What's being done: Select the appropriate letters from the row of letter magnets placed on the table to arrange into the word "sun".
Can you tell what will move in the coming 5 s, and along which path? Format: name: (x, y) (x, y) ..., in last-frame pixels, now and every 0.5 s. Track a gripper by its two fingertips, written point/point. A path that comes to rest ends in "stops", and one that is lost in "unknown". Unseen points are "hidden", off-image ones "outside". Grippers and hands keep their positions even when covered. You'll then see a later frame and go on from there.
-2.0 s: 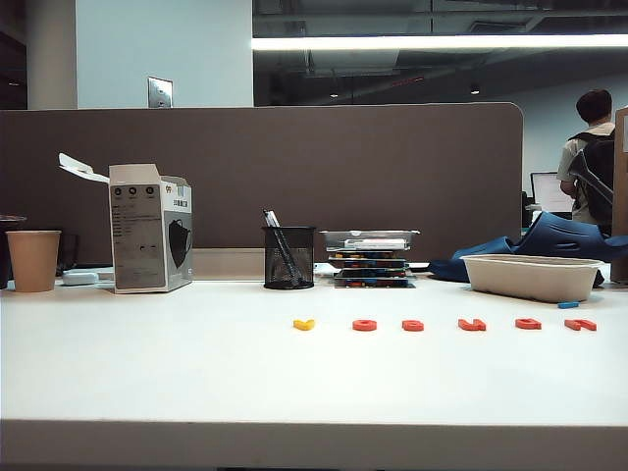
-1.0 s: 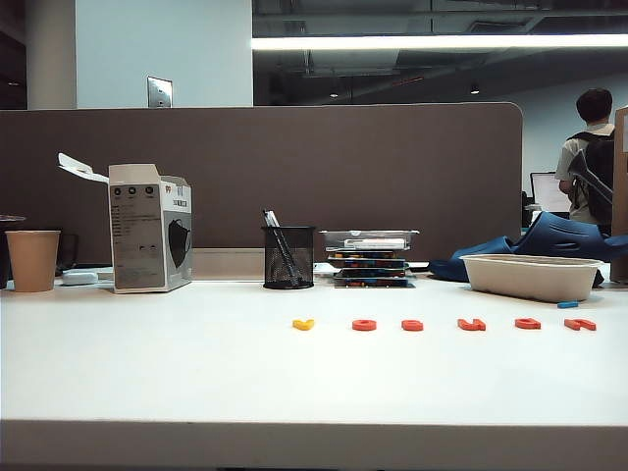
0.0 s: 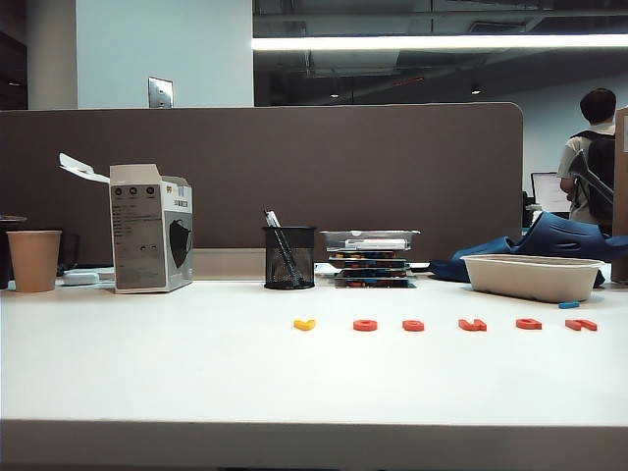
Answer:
robot's right gripper: outside outside outside outside outside (464, 99)/(485, 105) (395, 251)/(425, 257) (394, 299)/(430, 303) (394, 319)/(430, 322) (396, 321)/(432, 322) (392, 325)/(428, 326)

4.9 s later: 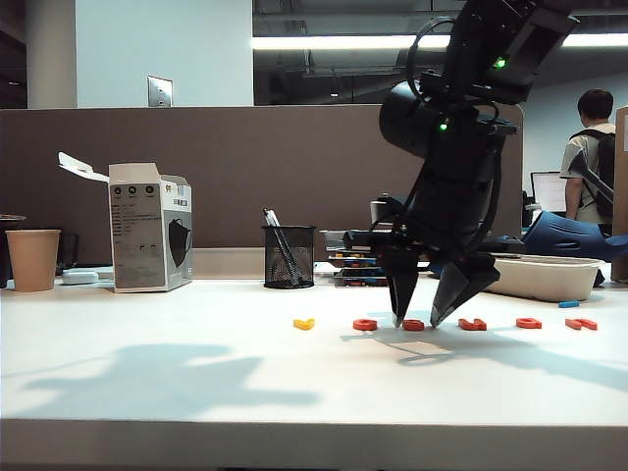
red letter s magnet: (413, 325) (411, 325) (410, 325) (409, 325) (409, 325) (409, 325) (413, 327) (403, 291) (405, 309) (406, 347) (406, 353)
robot's right gripper: (396, 324)/(432, 325) (387, 330)/(423, 329) (392, 332)/(425, 331) (401, 333)/(421, 332) (402, 332)/(419, 332) (402, 332)/(419, 332) (403, 327)/(419, 326) (392, 290)/(408, 291) (398, 286)/(417, 287) (394, 346)/(416, 346) (396, 350)/(417, 351)

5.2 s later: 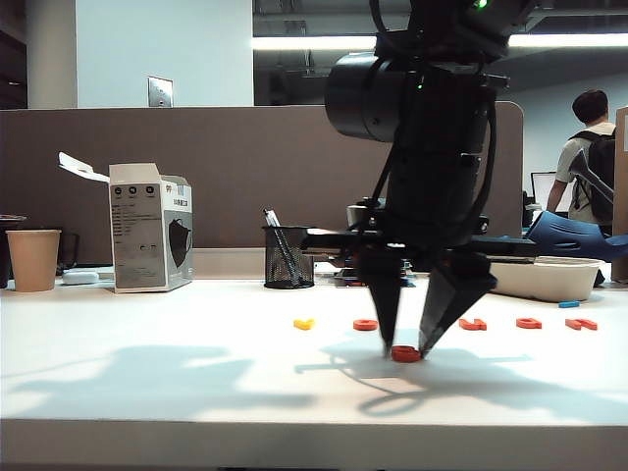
robot's right gripper: (393, 351)/(421, 351) (367, 349)/(444, 350) (329, 256)/(398, 257) (416, 245)/(480, 238) (449, 301)/(514, 291) (432, 317)/(494, 311) (430, 324)/(488, 320) (443, 327)/(503, 325) (449, 327)/(495, 327) (455, 328)/(490, 327) (460, 327)/(484, 327)

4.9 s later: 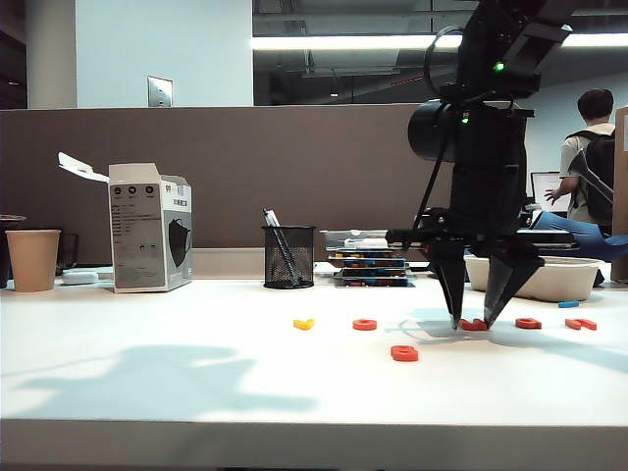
red letter u magnet: (472, 325) (470, 325) (470, 324) (473, 309) (475, 279) (509, 251) (532, 281) (494, 327) (477, 350) (472, 353) (469, 356)
robot's right gripper: (457, 328)/(489, 328) (459, 327)/(481, 327) (462, 325)/(484, 325) (469, 322)/(491, 321) (460, 281)/(482, 282) (483, 229)/(506, 230) (515, 280)/(542, 283) (477, 317)/(504, 322) (461, 348)/(488, 353) (458, 351)/(486, 358) (460, 353)/(494, 360)

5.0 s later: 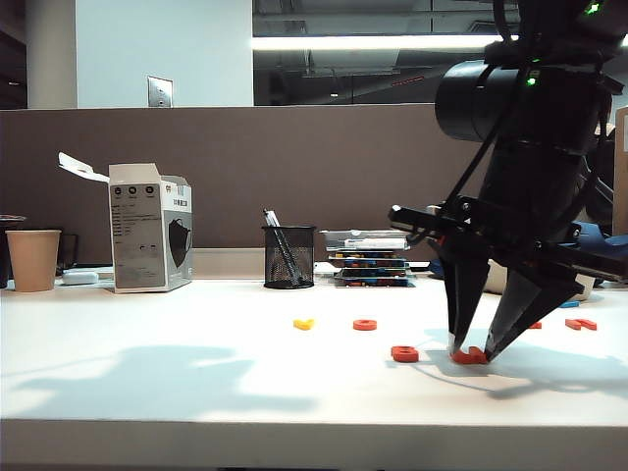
robot's right gripper: (459, 353)/(494, 360) (441, 346)/(502, 360) (434, 334)/(497, 348) (430, 257)/(483, 264) (529, 261)/(583, 260) (563, 302)/(617, 302) (555, 313)/(608, 315) (554, 327)/(606, 328) (563, 327)/(595, 327) (570, 327)/(589, 327) (569, 327)/(589, 327)

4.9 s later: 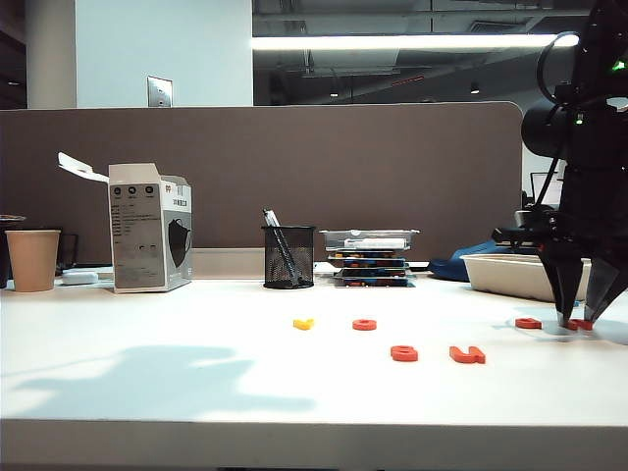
red letter n magnet: (578, 324) (578, 324) (583, 323) (588, 315) (579, 265) (582, 230) (592, 297) (580, 326) (560, 319) (542, 315) (536, 350)
robot's right gripper: (569, 327)/(589, 327) (568, 326)/(588, 327) (569, 325)/(589, 326) (574, 312)/(595, 312) (560, 262)/(580, 264) (568, 224)/(590, 227) (572, 292)/(597, 295) (563, 320)/(588, 325) (533, 306)/(556, 313) (525, 307)/(549, 314) (518, 345)/(542, 353)

